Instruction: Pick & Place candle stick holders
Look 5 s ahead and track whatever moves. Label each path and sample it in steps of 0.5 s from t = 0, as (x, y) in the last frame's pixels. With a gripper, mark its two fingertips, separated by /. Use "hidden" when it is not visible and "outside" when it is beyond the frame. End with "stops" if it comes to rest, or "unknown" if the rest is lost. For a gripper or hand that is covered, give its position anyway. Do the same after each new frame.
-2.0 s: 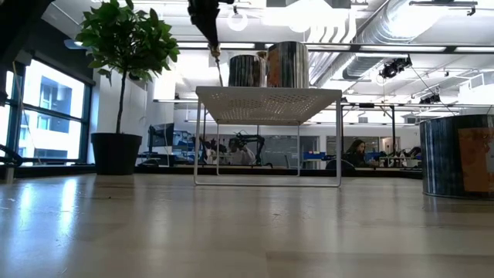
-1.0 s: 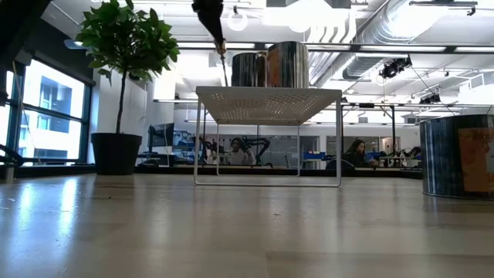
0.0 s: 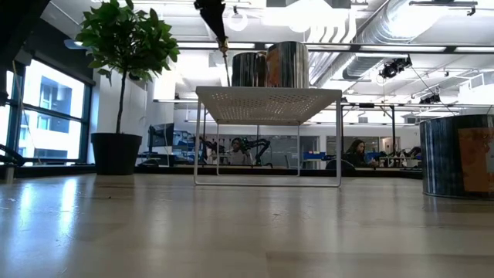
robot's left gripper: (224, 32)/(224, 32) (226, 32)/(226, 31) (219, 34)/(220, 33) (219, 22)/(223, 12) (188, 13)/outside (118, 59)/(105, 43) (106, 56)/(84, 32) (122, 54)/(102, 28) (123, 55)/(104, 29) (128, 54)/(109, 29) (128, 54)/(109, 29)
robot's right gripper: outside outside outside outside outside/(430, 14) (435, 60)/(435, 62) (449, 96)/(446, 95) (439, 102)/(440, 103) (444, 121)/(443, 118) (442, 121)/(441, 119) (438, 121)/(438, 119)

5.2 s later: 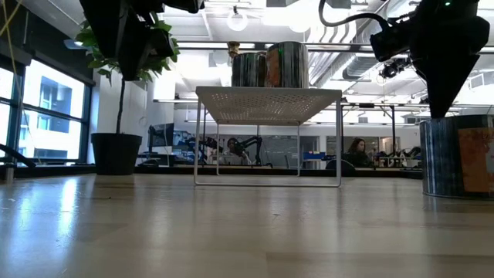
silver candle jar with orange label: (465, 157) (463, 157) (461, 157) (430, 154) (420, 134) (381, 44) (343, 14) (319, 13) (305, 38) (302, 55) (301, 67)
robot's right gripper: (435, 121)/(436, 119) (428, 136)/(429, 133) (427, 136)/(427, 134) (425, 134)/(425, 134) (414, 106)/(414, 106) (381, 22)/(381, 22) outside outside (314, 32)/(314, 32) (311, 46)/(311, 46) (306, 56)/(306, 56)

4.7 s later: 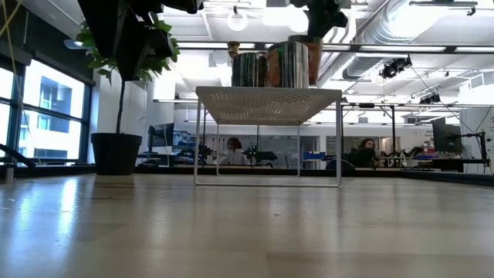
silver candle jar with orange label: (303, 59) (300, 71) (298, 79) stops
robot's left gripper: (126, 54)/(107, 29) (120, 51)/(97, 24) (116, 49)/(92, 22) (117, 49)/(92, 22) (120, 50)/(96, 24) (120, 50)/(96, 25) (133, 57)/(113, 37) (119, 42)/(111, 36) (170, 3)/(170, 3) outside outside
robot's right gripper: (309, 50)/(309, 50) (305, 60)/(305, 60) (305, 75)/(305, 75) (299, 76)/(299, 76) (295, 71)/(300, 73) (306, 47)/(311, 49) outside outside outside outside outside

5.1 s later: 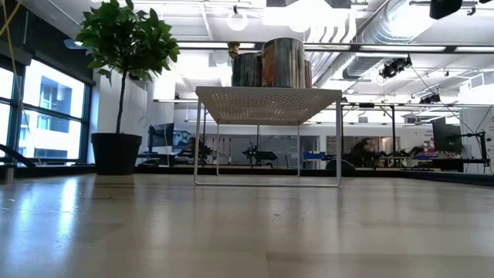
robot's left gripper: outside outside outside outside outside outside (98, 23)/(98, 23) (116, 39)/(116, 39) stops
robot's right gripper: outside outside outside (419, 12)/(419, 12) (406, 42)/(406, 42) (401, 46)/(401, 46) (395, 51)/(395, 51) (386, 64)/(386, 64) stops

